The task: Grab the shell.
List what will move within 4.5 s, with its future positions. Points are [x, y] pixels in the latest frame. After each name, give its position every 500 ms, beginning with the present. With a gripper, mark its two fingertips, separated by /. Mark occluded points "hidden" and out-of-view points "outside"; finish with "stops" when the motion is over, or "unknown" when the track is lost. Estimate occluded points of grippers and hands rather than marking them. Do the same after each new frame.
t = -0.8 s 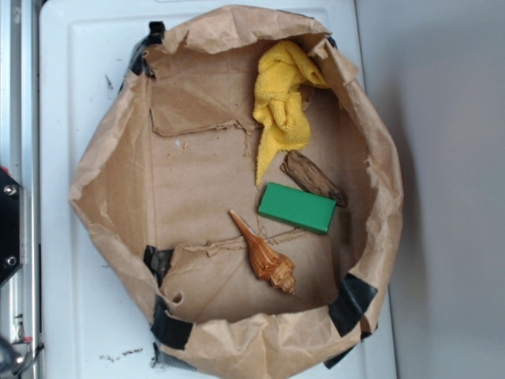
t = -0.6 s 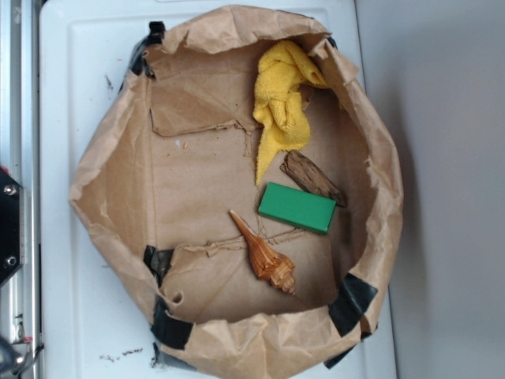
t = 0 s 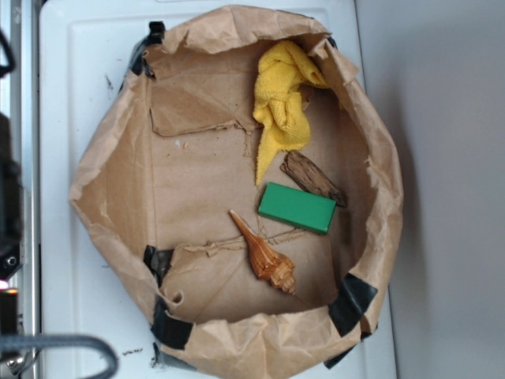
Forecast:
black robot gripper: outside outside [209, 142]/[209, 221] [328, 139]/[316, 217] [311, 141]/[300, 217] [293, 144]/[283, 217] [276, 146]/[267, 217] [247, 212]/[238, 276] [262, 233]/[254, 283] [296, 218]/[286, 251]

